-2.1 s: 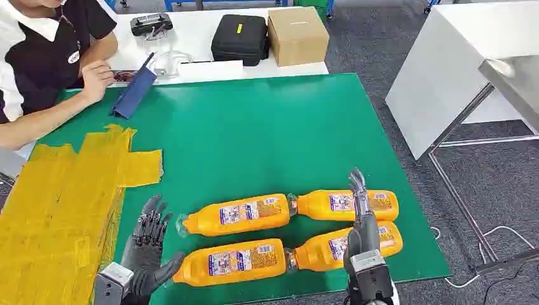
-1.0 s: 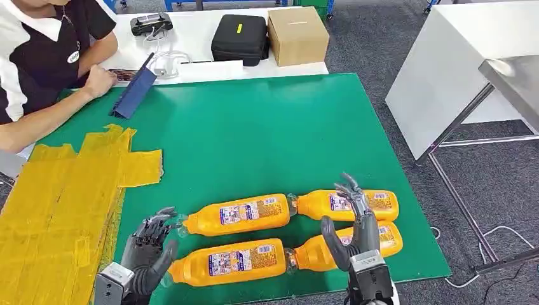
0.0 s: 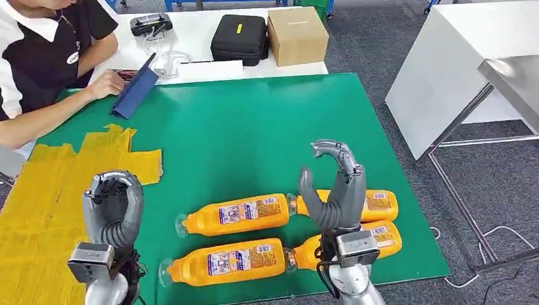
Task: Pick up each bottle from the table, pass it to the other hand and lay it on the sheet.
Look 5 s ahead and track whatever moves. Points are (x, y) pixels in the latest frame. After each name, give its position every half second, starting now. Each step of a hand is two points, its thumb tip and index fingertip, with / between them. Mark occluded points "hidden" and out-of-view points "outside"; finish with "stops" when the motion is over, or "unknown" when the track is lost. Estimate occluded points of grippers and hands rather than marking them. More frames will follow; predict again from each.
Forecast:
orange detergent bottle: (236, 215) (236, 215) (236, 215) (236, 215) (236, 215) (237, 205) (236, 203) (237, 195) (238, 190) (229, 149) (234, 140)
left robot hand: (131, 177)/(133, 176) (151, 196)/(104, 141) (159, 193)/(111, 130) (164, 188)/(118, 126) (168, 186)/(124, 124) (172, 185)/(129, 124) (171, 186)/(128, 124) (170, 185)/(127, 124) (171, 186)/(129, 125) (197, 190)/(159, 122) (206, 187)/(172, 117)
right robot hand: (305, 169)/(312, 144) (254, 184)/(275, 121) (231, 200)/(230, 143) (225, 214)/(214, 162) (226, 227)/(213, 177) (234, 222)/(225, 176) (238, 220)/(231, 179) (241, 213)/(241, 179) (244, 208)/(243, 174) (244, 178)/(250, 135) (247, 173)/(258, 130)
person's right hand: (118, 75)/(125, 83) (115, 71)/(124, 76) (110, 67)/(117, 75) (112, 67)/(120, 73) (113, 67)/(121, 72) (125, 70)/(138, 72) stops

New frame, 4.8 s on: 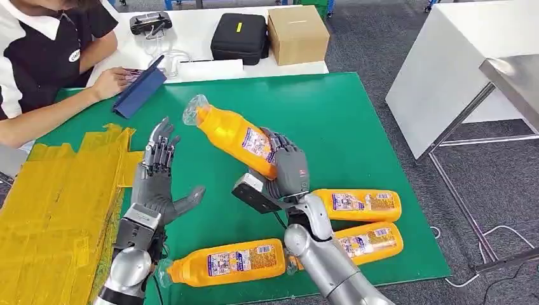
orange detergent bottle: (236, 139) (232, 141) (218, 150) (208, 156) (197, 166) (190, 174) (187, 177) (183, 174) (176, 169) (131, 153) (72, 150)
left robot hand: (203, 188)/(167, 117) (211, 185)/(179, 118) (216, 181)/(185, 120) (216, 180)/(191, 120) (214, 183)/(197, 122) (207, 188)/(200, 126) (202, 189)/(201, 130) (202, 184)/(196, 134) (201, 177)/(186, 139) (167, 155)/(141, 124) (113, 158)/(92, 119)
right robot hand: (249, 172)/(260, 129) (243, 174)/(254, 131) (228, 180)/(240, 136) (220, 186)/(230, 140) (213, 198)/(219, 151) (208, 206)/(208, 158) (205, 207)/(204, 159) (201, 210)/(204, 158) (194, 214)/(205, 155) (206, 208)/(220, 140) (224, 200)/(251, 128)

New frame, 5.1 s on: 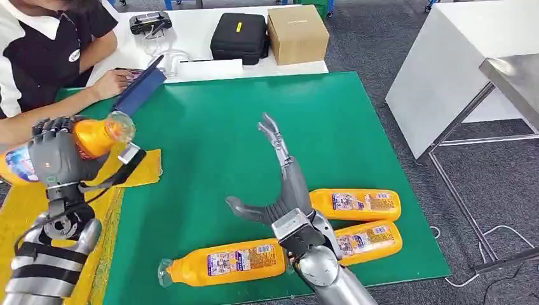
orange detergent bottle: (61, 151) (97, 174) (111, 168) (125, 162) (133, 136) (139, 120) (140, 121) (133, 131) (123, 110) (120, 94) (121, 96)
orange detergent bottle: (227, 263) (227, 263) (227, 263) (227, 263) (227, 263) (227, 263) (227, 263) (226, 260) (226, 262) (225, 259) (224, 252)
left robot hand: (101, 160)/(83, 119) (128, 185)/(120, 149) (136, 182)/(126, 145) (145, 179)/(131, 140) (152, 181)/(132, 146) (157, 151)/(113, 108) (141, 144)/(87, 100) (139, 145)/(83, 101) (139, 145)/(82, 103) (139, 147)/(83, 105) (140, 148)/(85, 108)
right robot hand: (227, 199)/(259, 126) (229, 197)/(259, 123) (225, 202)/(246, 129) (221, 206)/(233, 135) (216, 231)/(205, 166) (227, 281)/(190, 229) (245, 269)/(206, 227) (245, 274)/(203, 237) (247, 278)/(203, 243) (251, 274)/(209, 238) (255, 265)/(218, 228)
person's right hand: (123, 72)/(136, 73) (124, 72)/(137, 74) (124, 72)/(137, 74) (124, 72)/(137, 74) (123, 72)/(136, 75) (115, 67)/(123, 70) (108, 86)/(114, 90) (113, 111)/(123, 115) (106, 110)/(123, 120) (98, 95)/(115, 107) (95, 82)/(107, 91)

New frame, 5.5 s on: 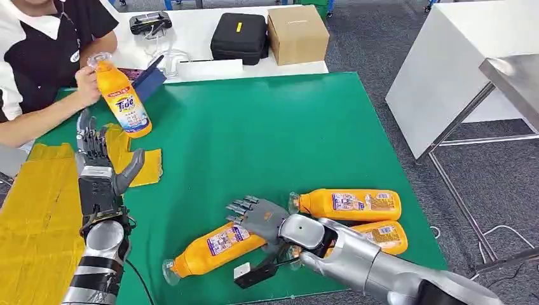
orange detergent bottle: (222, 245) (218, 239) (216, 233) (215, 217) (223, 190) (244, 158) (262, 141) (247, 140) (190, 162) (180, 170) (171, 174)
left robot hand: (141, 150)/(86, 110) (141, 154)/(87, 116) (144, 155)/(91, 116) (149, 157)/(96, 114) (150, 162)/(97, 117) (149, 164)/(98, 118) (190, 178)/(166, 126) (209, 190)/(199, 136) (216, 198)/(208, 137) (215, 200)/(204, 142) (209, 200)/(202, 158)
right robot hand: (260, 257)/(227, 217) (251, 249)/(227, 204) (246, 241)/(230, 199) (245, 231)/(235, 191) (252, 214)/(250, 173) (262, 196)/(273, 155) (259, 180)/(285, 147) (244, 183)/(269, 147) (216, 204)/(224, 162) (208, 211)/(211, 169) (203, 215)/(205, 172)
person's right hand: (92, 69)/(99, 74) (98, 81)/(106, 86) (101, 87)/(110, 92) stops

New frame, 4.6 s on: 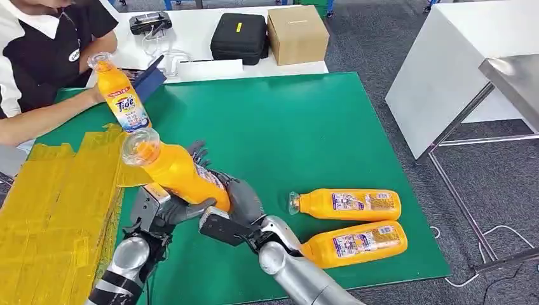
orange detergent bottle: (178, 172) (169, 174) (158, 164) (147, 153) (147, 160) (139, 164) (132, 167) (129, 169) (132, 168) stops
left robot hand: (215, 201)/(204, 142) (208, 200)/(202, 162) (191, 182)/(171, 142) (174, 165)/(140, 123) (153, 175)/(146, 138) (148, 178)/(135, 141) (143, 182)/(125, 145) (138, 180)/(111, 142) (135, 170)/(92, 130) (131, 160)/(72, 119) (108, 158)/(20, 124)
right robot hand: (206, 212)/(209, 170) (202, 216)/(205, 172) (209, 212)/(222, 161) (216, 209)/(239, 149) (248, 186)/(284, 120) (256, 184)/(293, 119) (263, 182)/(302, 117) (268, 182)/(307, 118) (271, 184)/(306, 121) (275, 185)/(305, 125) (298, 201)/(306, 146)

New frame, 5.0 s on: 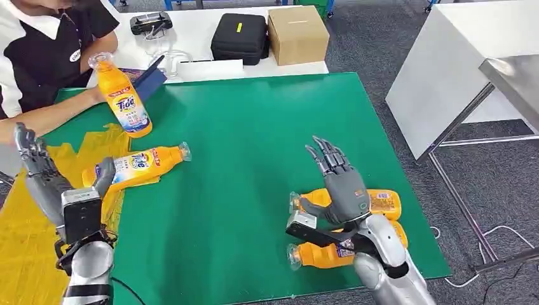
orange detergent bottle: (135, 169) (135, 169) (135, 169) (135, 169) (128, 164) (110, 152) (88, 147) (67, 156) (93, 115) (103, 104) (103, 104)
orange detergent bottle: (349, 205) (349, 205) (349, 202) (349, 200) (349, 198) (348, 197) (347, 196) (347, 191) (341, 178) stops
left robot hand: (108, 158)/(20, 124) (122, 163)/(40, 124) (137, 169)/(71, 124) (153, 175)/(101, 124) (162, 178)/(121, 124) (164, 178)/(123, 124) (165, 177)/(125, 123) (166, 177)/(126, 123) (169, 177)/(129, 124) stops
right robot hand: (298, 201)/(306, 146) (335, 212)/(338, 161) (346, 213)/(350, 164) (357, 214)/(363, 167) (361, 214)/(365, 169) (353, 214)/(352, 170) (347, 213)/(342, 172) (347, 208)/(345, 175) (342, 197)/(342, 163) stops
person's right hand: (102, 87)/(111, 92) (102, 87)/(111, 92) (103, 108)/(107, 120) (104, 128)/(102, 148) (98, 140)/(95, 166) (81, 139)/(85, 169) (71, 135)/(80, 164) (88, 125)/(97, 137) (98, 127)/(115, 146) (97, 119)/(115, 142) (97, 119)/(115, 142)

